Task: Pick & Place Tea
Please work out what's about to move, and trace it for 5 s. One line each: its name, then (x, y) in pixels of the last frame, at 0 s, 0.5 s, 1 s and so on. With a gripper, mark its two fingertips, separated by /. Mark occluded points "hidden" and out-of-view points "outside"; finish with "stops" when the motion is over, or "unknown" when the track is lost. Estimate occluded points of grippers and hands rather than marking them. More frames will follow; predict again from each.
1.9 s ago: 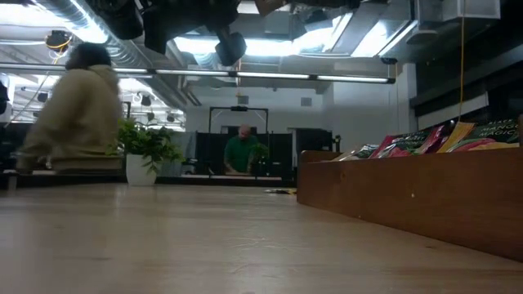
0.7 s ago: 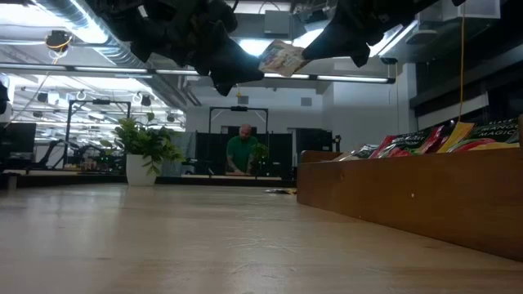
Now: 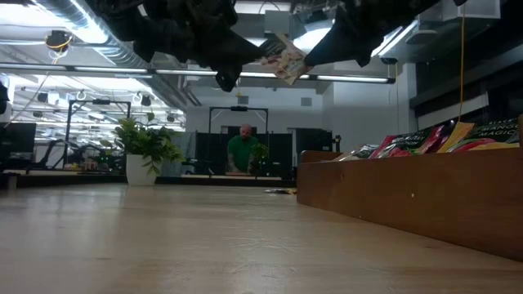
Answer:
beige tea packet: (285, 58) (279, 78) (281, 83) (283, 89) (291, 98) (309, 113) (328, 128) (339, 133) (338, 134) (347, 133) (353, 138)
wooden tea box: (418, 189) (418, 189) (418, 189) (418, 189) (419, 189) (421, 189) (424, 189) (427, 188) stops
robot's left gripper: (262, 54)/(262, 53) (253, 70)/(253, 70) (238, 82)/(238, 81) (236, 85)/(236, 85) (263, 99)/(263, 99) (299, 97)/(299, 97) (313, 110)/(313, 110) (313, 115)/(313, 115) (322, 113)/(322, 113) (332, 118)/(332, 118) (340, 112)/(333, 117)
robot's right gripper: (306, 63)/(306, 63) (325, 77)/(326, 81) (373, 112)/(376, 118) (369, 135)/(371, 139) (411, 154)/(413, 155) (426, 158)/(427, 157) (418, 155)/(419, 155) (415, 154)/(417, 154) stops

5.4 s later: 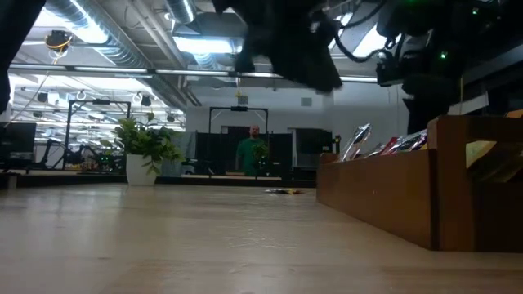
beige tea packet: (353, 148) (353, 148) (353, 148) (354, 148) (356, 150) (360, 156) stops
yellow mango tea packet: (284, 191) (284, 191) (284, 191) (284, 191) (284, 191) (284, 191) (284, 191) (284, 191) (284, 191) (282, 191) (258, 194)
robot's left gripper: (338, 92)/(330, 97) (326, 112)/(322, 110) (334, 126)/(334, 126) (346, 113)/(346, 113) (357, 133)/(358, 133) (360, 130)/(360, 130) (331, 134)/(331, 134) (275, 132)/(275, 132) (274, 165)/(274, 165) (269, 194)/(269, 194) (250, 212)/(250, 212)
robot's right gripper: (410, 151)/(412, 150) (408, 133)/(409, 135) (400, 143)/(400, 144) (389, 155)/(389, 155) (377, 153)/(377, 153) (356, 143)/(356, 143) (370, 123)/(370, 124) (361, 117)/(361, 118) (345, 109)/(345, 110) stops

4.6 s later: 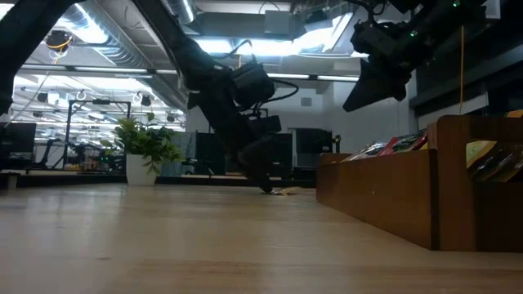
yellow mango tea packet: (282, 191) (252, 194) (221, 197) (209, 198) (209, 198) (209, 198) (216, 199) (222, 199) (226, 199) (226, 196) (224, 192)
robot's left gripper: (264, 199)/(264, 199) (237, 210)/(237, 210) (191, 185)/(191, 185) (177, 140)/(177, 140) (154, 181)/(154, 181) (159, 197)/(159, 197) (175, 191)/(175, 191) (173, 215)/(173, 215) (179, 211)/(179, 211) (195, 200)/(195, 200) (198, 198)/(198, 198)
robot's right gripper: (345, 110)/(345, 111) (344, 109)/(345, 110) (313, 61)/(313, 63) (252, 86)/(252, 88) (238, 155)/(238, 156) (235, 178)/(236, 178) (239, 181)/(240, 181) (251, 188)/(255, 191) (256, 186)/(265, 198) (246, 197)/(253, 210) (245, 202)/(246, 205)

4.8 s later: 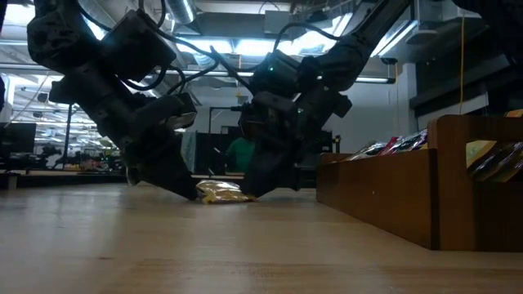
yellow mango tea packet: (224, 192) (225, 192) (248, 168) (258, 123) (242, 75) (235, 63) (235, 65) (235, 66) (237, 54) (241, 32) (245, 10)
robot's left gripper: (197, 199)/(197, 199) (196, 199)/(196, 199) (182, 168)/(183, 168) (192, 109)/(193, 104) (211, 57)/(212, 40) (227, 75)/(232, 63) (232, 68)/(234, 62) (233, 65)/(233, 65) (227, 60)/(227, 60) (237, 21)/(237, 21) (237, 6)/(237, 6)
robot's right gripper: (246, 199)/(250, 207) (247, 203)/(248, 204) (277, 182)/(277, 182) (286, 125)/(286, 125) (256, 76)/(256, 76) (250, 66)/(250, 66) (253, 70)/(253, 70) (252, 69)/(253, 71) (268, 16)/(266, 41) outside/(274, 32) outside/(273, 29)

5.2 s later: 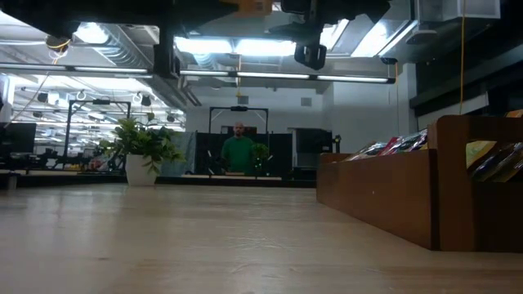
yellow mango tea packet: (246, 2) hidden hidden hidden hidden (275, 61) (263, 46) (266, 60) (270, 68) (293, 64) (303, 68)
robot's left gripper: (239, 6)/(239, 6) outside (245, 15)/(244, 20) (237, 31)/(239, 42) (243, 79)/(245, 70) (248, 75)/(250, 60) (251, 61)/(252, 50) (248, 63)/(248, 62) (247, 68)/(247, 68) (271, 62)/(271, 62) (271, 63)/(270, 62)
robot's right gripper: outside/(272, 28) outside/(272, 19) (277, 2)/(277, 4) (290, 28)/(289, 29) (305, 64)/(305, 64) (298, 50)/(298, 50) (288, 38)/(288, 38) (296, 46)/(298, 51) (286, 30)/(288, 44) (285, 28)/(286, 42) (286, 38)/(286, 38)

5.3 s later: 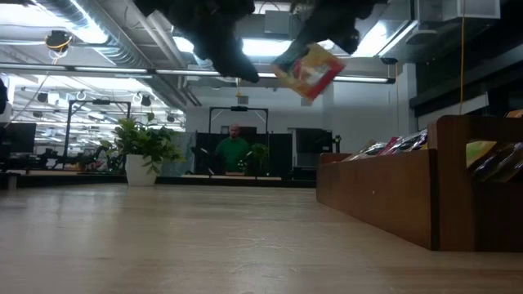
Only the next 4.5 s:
yellow mango tea packet: (308, 70) (353, 26) (409, 55) (425, 111) (432, 130) (427, 136) (428, 135) (428, 135) (428, 135) (436, 133)
robot's left gripper: (259, 77)/(257, 74) (250, 85)/(246, 80) (246, 89)/(243, 84) (239, 94)/(235, 89) (240, 93)/(236, 88) (241, 93)/(238, 87) stops
robot's right gripper: (299, 42)/(299, 43) outside (387, 41)/(387, 42) (411, 76)/(412, 77) (424, 95)/(429, 100) (427, 86)/(441, 99) (415, 81)/(424, 92) (404, 80)/(410, 94) (406, 103)/(412, 118) (420, 109)/(420, 109)

